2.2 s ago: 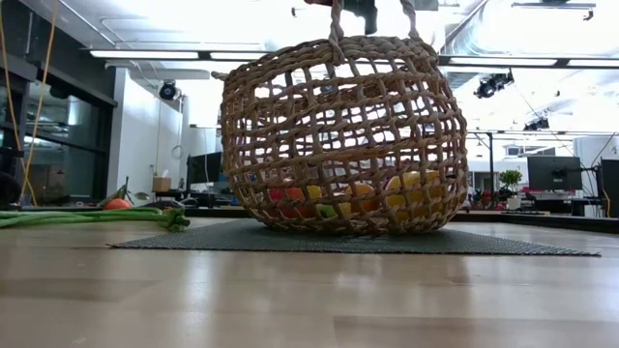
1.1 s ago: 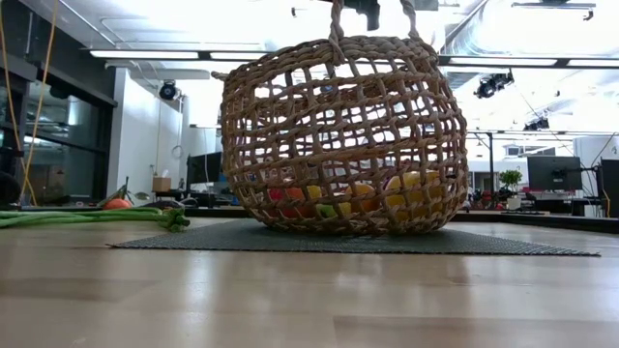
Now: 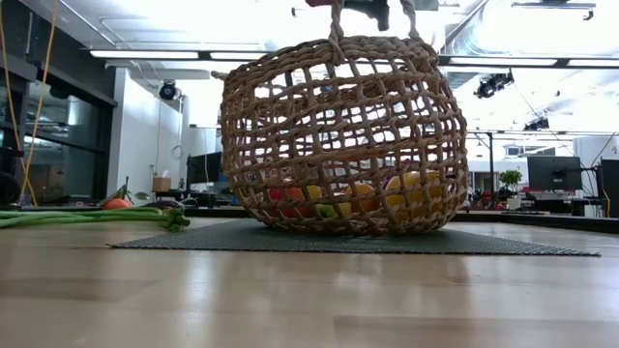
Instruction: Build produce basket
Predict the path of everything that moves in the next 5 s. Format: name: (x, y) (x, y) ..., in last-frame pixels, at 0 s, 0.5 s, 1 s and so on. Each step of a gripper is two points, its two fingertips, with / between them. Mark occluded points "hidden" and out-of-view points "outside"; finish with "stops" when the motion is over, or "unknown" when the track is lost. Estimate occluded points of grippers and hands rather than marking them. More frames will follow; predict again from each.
red apple: (322, 0) hidden hidden (303, 0) (330, 50) (364, 121) (371, 163) (370, 180) (376, 174) (384, 167) (373, 181)
robot's left gripper: outside outside outside outside (337, 53)/(352, 17) (348, 132)/(373, 106) (352, 180)/(381, 160) (358, 181)/(386, 164) (359, 183)/(395, 152) (374, 168)/(405, 126) (355, 163)/(394, 131)

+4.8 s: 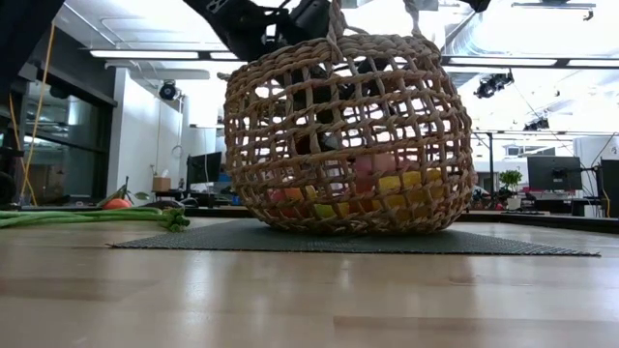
red apple: (377, 176) (367, 189) stops
robot's left gripper: (367, 163)/(402, 127) (341, 155)/(383, 129) (330, 55)/(362, 10) outside outside outside outside outside outside outside outside
robot's right gripper: outside outside outside outside outside outside outside outside/(452, 23) outside outside outside

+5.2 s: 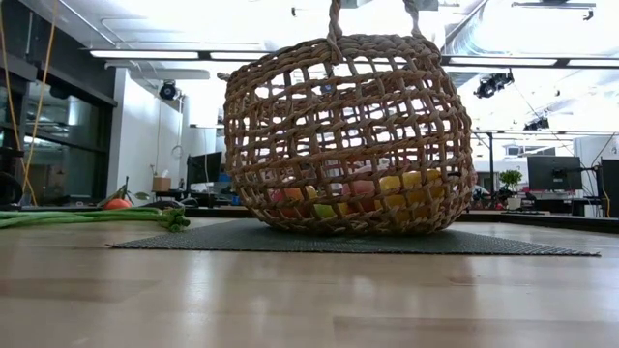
orange-red tomato: hidden hidden hidden hidden hidden hidden hidden hidden (315, 114) (327, 157) (326, 157)
robot's right gripper: outside outside outside outside outside outside outside (251, 20)/(291, 52) (295, 126)/(341, 133) (301, 160)/(347, 160) (300, 160)/(347, 161)

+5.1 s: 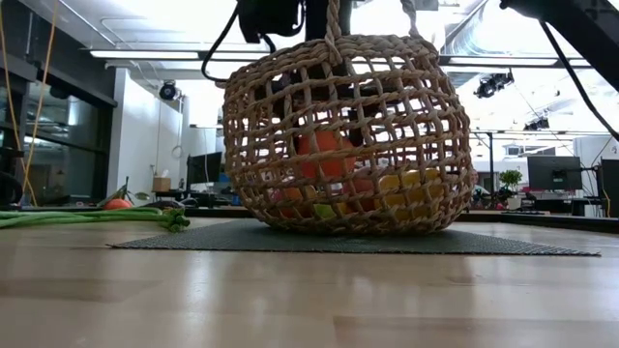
orange-red tomato: (326, 157) (327, 167) (334, 174) (341, 181) (347, 187) stops
robot's left gripper: outside outside outside outside outside outside (195, 2)/outside (190, 106)/(190, 103) (181, 175)/(162, 178) (176, 201)/(159, 206) (179, 206)/(168, 211)
robot's right gripper: (299, 160)/(347, 161) (296, 162)/(351, 162) (292, 93)/(338, 101) (340, 32)/(361, 43) outside/(418, 4) outside/(433, 21) outside/(399, 21) outside/(402, 23) stops

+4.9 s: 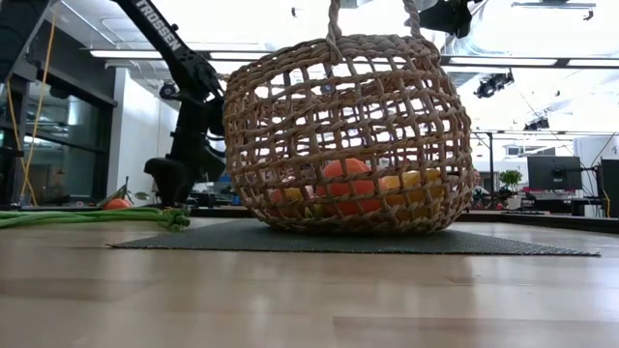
dark purple eggplant: (161, 207) (169, 203) (223, 100) hidden hidden hidden (311, 15) (337, 80) (352, 130) (352, 154) (346, 165)
robot's left gripper: (179, 205)/(166, 211) (182, 199)/(178, 201) (227, 91)/(231, 91) outside outside outside outside (352, 74)/(355, 67) (369, 116)/(381, 104) (369, 156)/(384, 145) (362, 118)/(386, 90)
robot's right gripper: outside/(402, 24) outside/(402, 24) outside/(399, 16) outside stops

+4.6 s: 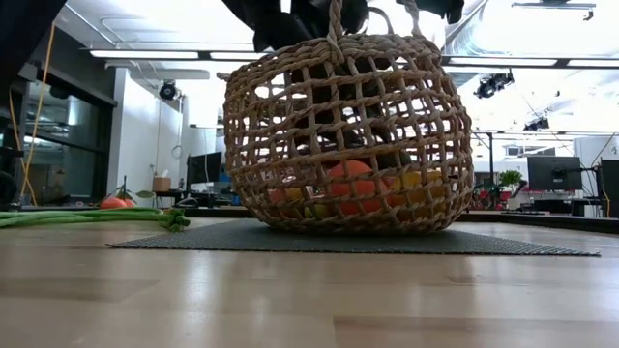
robot's left gripper: (368, 156)/(385, 144) (360, 102)/(383, 70) (283, 34)/(300, 3) (166, 48)/(160, 20) (182, 168)/(142, 177) (194, 216)/(162, 226) (192, 219)/(172, 225) (182, 221)/(178, 222) (118, 213)/(115, 213) (110, 211)/(99, 212) (133, 210)/(74, 213)

